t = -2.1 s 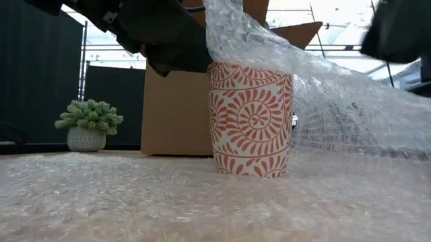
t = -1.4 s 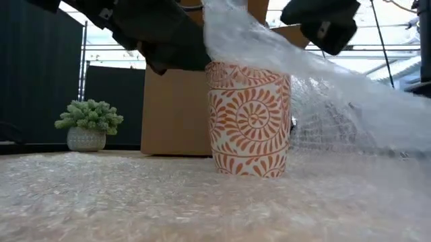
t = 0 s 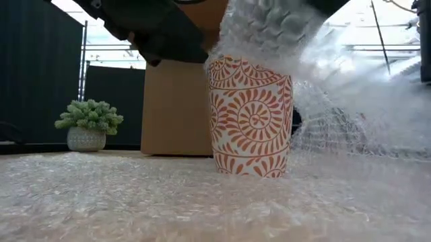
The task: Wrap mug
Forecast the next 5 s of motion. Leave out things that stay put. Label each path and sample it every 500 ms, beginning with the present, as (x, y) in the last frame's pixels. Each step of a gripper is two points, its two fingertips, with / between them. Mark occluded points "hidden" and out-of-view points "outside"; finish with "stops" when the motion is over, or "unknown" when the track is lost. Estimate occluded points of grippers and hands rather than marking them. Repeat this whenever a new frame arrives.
white mug with orange pattern: (250, 116) (250, 116) (251, 116) (252, 115) (254, 115) (257, 115) (257, 115) (257, 115) (257, 115) (259, 116) (255, 110)
clear bubble wrap sheet: (260, 157) (247, 166) (244, 168) (244, 168) (243, 174) (245, 171) (246, 170) (253, 166) (248, 171) (232, 171) (228, 142)
left gripper: (208, 59)/(205, 55) (218, 55)/(212, 53) (225, 54)/(216, 58) (233, 54)/(219, 66) (242, 59)/(227, 63) (238, 62)/(224, 71) (238, 62)/(224, 71) (239, 63)/(225, 72) (239, 63)/(225, 73) (242, 62)/(228, 73) (237, 59)/(223, 73)
right gripper: (253, 52)/(265, 54) (247, 80)/(239, 51) (236, 71)/(227, 47) (223, 52)/(220, 43) (260, 111)/(245, 58) (255, 67)/(242, 42) (245, 29)/(255, 21) (273, 56)/(270, 40) (270, 103)/(267, 72) (251, 122)/(253, 98) (264, 75)/(255, 56)

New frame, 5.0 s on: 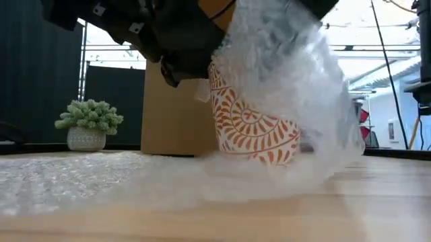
white mug with orange pattern: (255, 110) (251, 99) (271, 134) (276, 133) (251, 108) (207, 111) stops
clear bubble wrap sheet: (228, 142) (222, 141) (257, 138) (261, 138) (259, 132) (244, 139) (238, 149) (238, 149) (238, 149) stops
left gripper: (237, 59)/(223, 73) (236, 69)/(222, 79) (230, 94)/(217, 97) (234, 90)/(220, 95) (225, 48)/(207, 53) (190, 32)/(257, 54) (185, 19)/(254, 51) (172, 20)/(224, 37) (151, 63)/(191, 50) (139, 71)/(179, 51) (137, 64)/(178, 49)
right gripper: (264, 75)/(255, 56) (232, 5)/(239, 1) (277, 60)/(283, 44) (330, 114)/(333, 91) (318, 128)/(323, 108) (298, 149)/(300, 121) (296, 111)/(310, 101) (304, 60)/(317, 24) (278, 31)/(287, 14) (246, 37)/(254, 23) (225, 44)/(237, 31)

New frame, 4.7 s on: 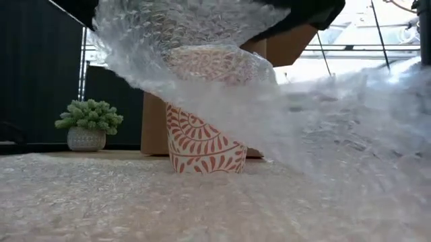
white mug with orange pattern: (207, 111) (207, 111) (206, 111) (205, 111) (205, 111) (205, 111) (208, 111) (207, 111) (192, 111) (198, 112) (243, 113)
clear bubble wrap sheet: (236, 150) (234, 151) (232, 153) (230, 154) (231, 153) (228, 154) (234, 156) (242, 158) (241, 154) (244, 152) (256, 146)
left gripper: (137, 65)/(179, 48) (136, 64)/(177, 50) (135, 64)/(175, 51) (134, 63)/(174, 52) (134, 63)/(174, 52) (135, 64)/(175, 53) (165, 60)/(177, 61) (194, 60)/(180, 70) (184, 76)/(177, 77) (152, 91)/(150, 84) (117, 125)/(147, 77)
right gripper: (231, 48)/(240, 32) (222, 41)/(235, 31) (213, 33)/(231, 29) (204, 24)/(226, 26) (199, 12)/(220, 16) (174, 28)/(219, 30) (184, 64)/(223, 49) (202, 100)/(230, 68) (215, 120)/(240, 84) (219, 114)/(246, 79) (214, 103)/(239, 63)

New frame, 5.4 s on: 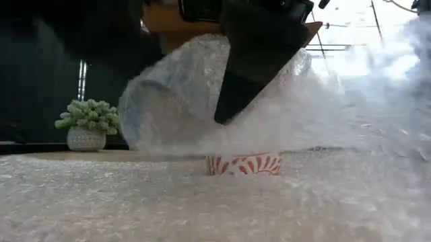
white mug with orange pattern: (244, 114) (245, 114) (250, 114) (254, 115) (254, 115) (255, 116) (257, 116) stops
left gripper: (139, 96)/(163, 76) (207, 50)/(193, 57) (225, 53)/(208, 63) (226, 53)/(212, 67) (229, 54)/(212, 67) (233, 52)/(215, 65) (242, 48)/(222, 62) (243, 48)/(222, 62) (244, 48)/(223, 62) stops
right gripper: (221, 123)/(244, 74) (215, 122)/(244, 74) (227, 105)/(250, 64) (244, 46)/(256, 30) (259, 70)/(261, 40) (249, 106)/(259, 57) (246, 70)/(263, 38) (276, 22)/(286, 9) (275, 50)/(287, 33) (273, 59)/(289, 48) (274, 65)/(291, 58)

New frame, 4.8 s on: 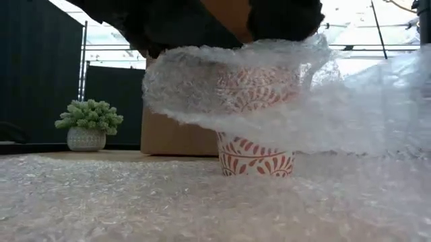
white mug with orange pattern: (258, 116) (261, 116) (263, 116) (279, 116) (279, 116) (281, 116) (283, 116) stops
clear bubble wrap sheet: (251, 157) (249, 160) (248, 163) (248, 165) (248, 165) (253, 166) (248, 164) (244, 167) (246, 169) stops
left gripper: (244, 48)/(224, 61) (250, 47)/(228, 61) (256, 45)/(232, 61) (259, 50)/(236, 63) (259, 50)/(236, 63) (262, 49)/(238, 64) (265, 35)/(240, 56) (262, 47)/(239, 63) stops
right gripper: (273, 64)/(290, 57) (275, 68)/(292, 60) (277, 72)/(294, 62) (265, 52)/(278, 38) (268, 41)/(277, 24) (281, 124)/(286, 71) (293, 61)/(291, 32) (275, 28)/(284, 8) (304, 60)/(294, 39) (283, 37)/(297, 19) outside

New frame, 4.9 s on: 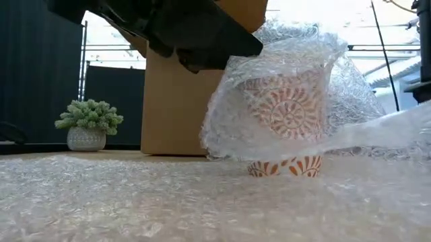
left gripper: (263, 48)/(238, 64) (263, 48)/(238, 64) (263, 40)/(238, 56) (266, 12)/(238, 27) (275, 26)/(248, 48) (279, 31)/(252, 57) (278, 31)/(252, 58) (278, 31)/(251, 58) (277, 31)/(251, 58) (278, 23)/(254, 51) (279, 12)/(258, 42)
right gripper: outside outside (279, 94)/(290, 52) (267, 81)/(285, 44) (276, 49)/(287, 29) (289, 38)/(285, 24) (304, 42)/(279, 24) (318, 46)/(274, 24) (316, 20)/(292, 5) (312, 46)/(298, 19) (310, 86)/(301, 42)

